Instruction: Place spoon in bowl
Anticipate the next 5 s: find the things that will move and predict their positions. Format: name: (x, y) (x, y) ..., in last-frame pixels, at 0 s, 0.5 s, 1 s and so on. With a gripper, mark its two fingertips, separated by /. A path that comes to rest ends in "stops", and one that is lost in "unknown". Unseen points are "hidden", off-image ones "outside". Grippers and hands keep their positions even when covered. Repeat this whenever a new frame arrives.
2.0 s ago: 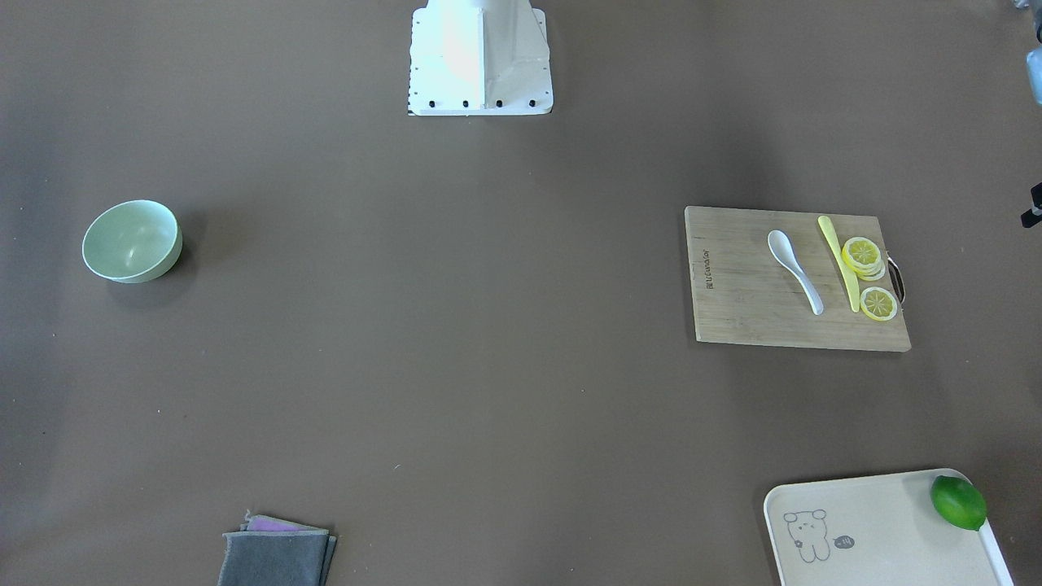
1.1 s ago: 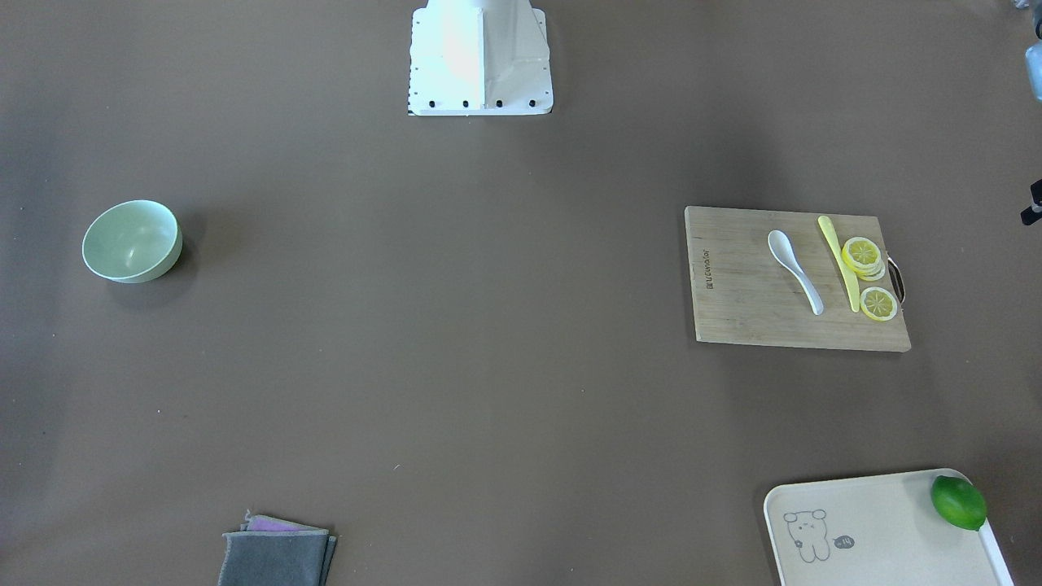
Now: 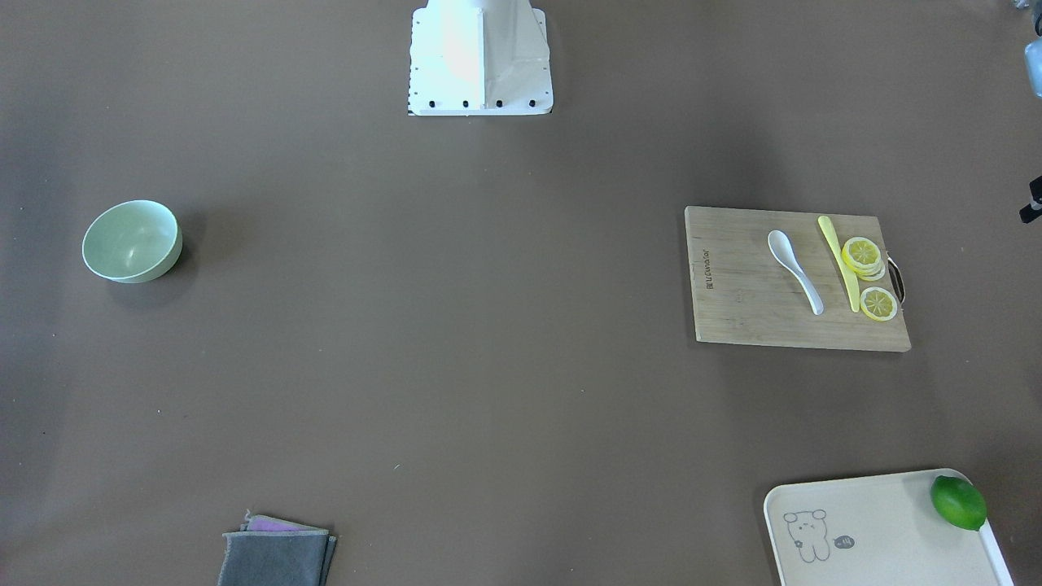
pale green bowl: (132, 241) (132, 241) (132, 241) (132, 241) (132, 241) (132, 241) (132, 241) (136, 243) (157, 246) (254, 251) (351, 255)
robot's left gripper: outside/(1026, 220) outside/(1024, 222) (1015, 254)/(955, 242) (948, 266)/(892, 256) (919, 274)/(863, 266) (916, 274)/(860, 266) (916, 274)/(859, 266) (914, 276)/(857, 268) (913, 277)/(857, 270) (871, 279)/(820, 279) (841, 284)/(798, 287)
robot's right gripper: outside outside outside (77, 237)/(18, 251) (109, 237)/(55, 251) (116, 239)/(64, 252) (120, 244)/(73, 256) (106, 253)/(90, 257) (104, 257)/(102, 258) (198, 276)/(195, 277) (322, 263)/(319, 264)

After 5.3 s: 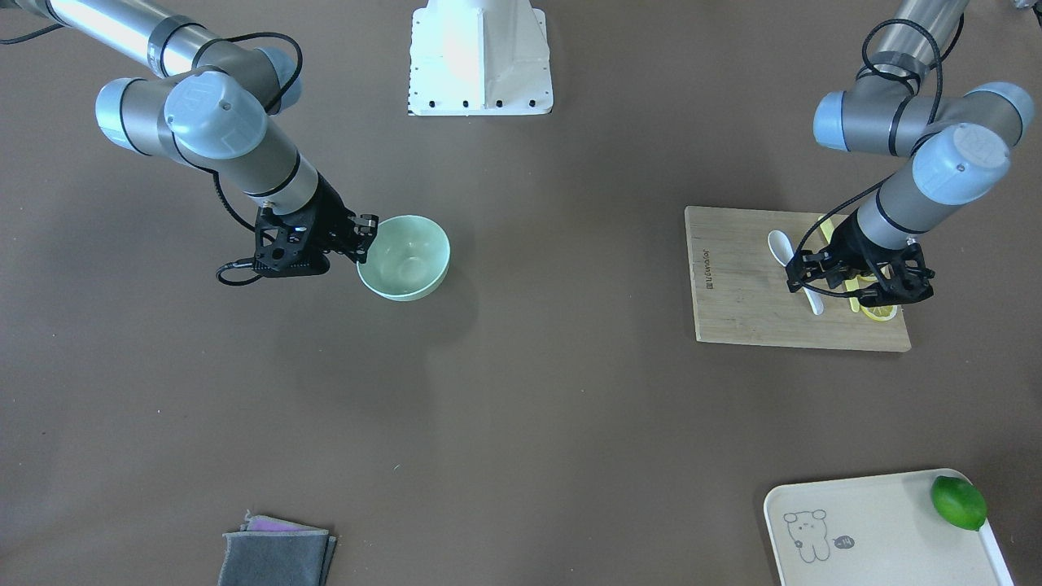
pale green bowl: (404, 257) (428, 249) (451, 243) (462, 245) (471, 248) stops
white soup spoon: (793, 267) (797, 266) (792, 265) (710, 263) (629, 263) (549, 265) (493, 267) (487, 267) (481, 267) stops
robot's left gripper: (829, 284)/(791, 287) (823, 282)/(792, 285) (807, 282)/(804, 282) (762, 284)/(758, 284) (632, 276)/(628, 276) (535, 270)/(532, 269) (501, 270)/(484, 268) (639, 300)/(581, 292) (916, 327)/(849, 304) outside/(1034, 239) outside/(1037, 216)
robot's right gripper: (363, 259)/(361, 259) (398, 247)/(396, 247) (412, 243)/(410, 243) (424, 243)/(421, 243) (437, 242)/(426, 242) (403, 226)/(352, 228) (306, 229)/(251, 233) (254, 235)/(197, 239) (72, 286)/(4, 298) outside outside

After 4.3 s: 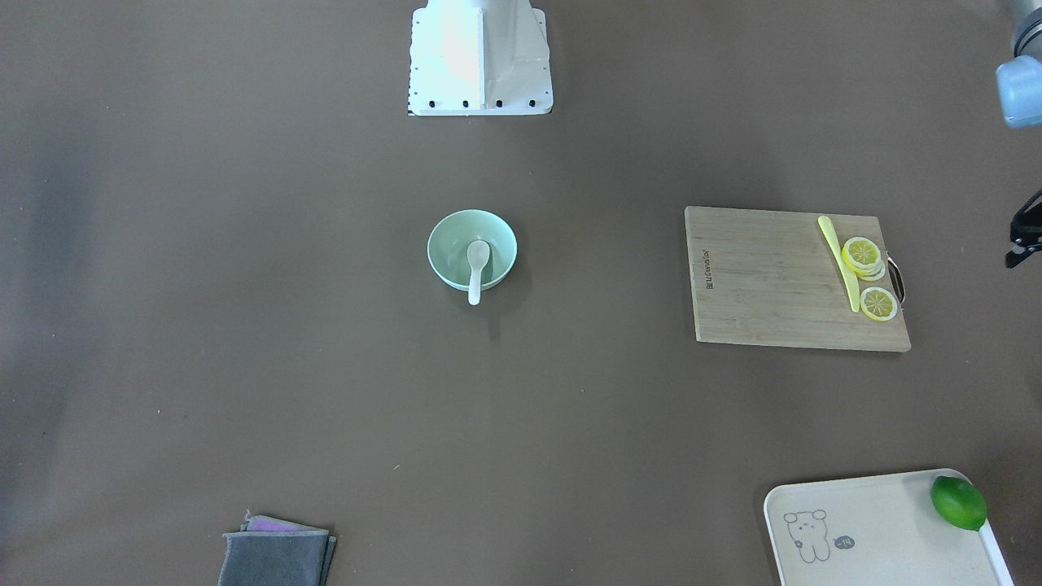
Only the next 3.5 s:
robot's left gripper: outside/(1006, 265) outside/(1037, 218) stops

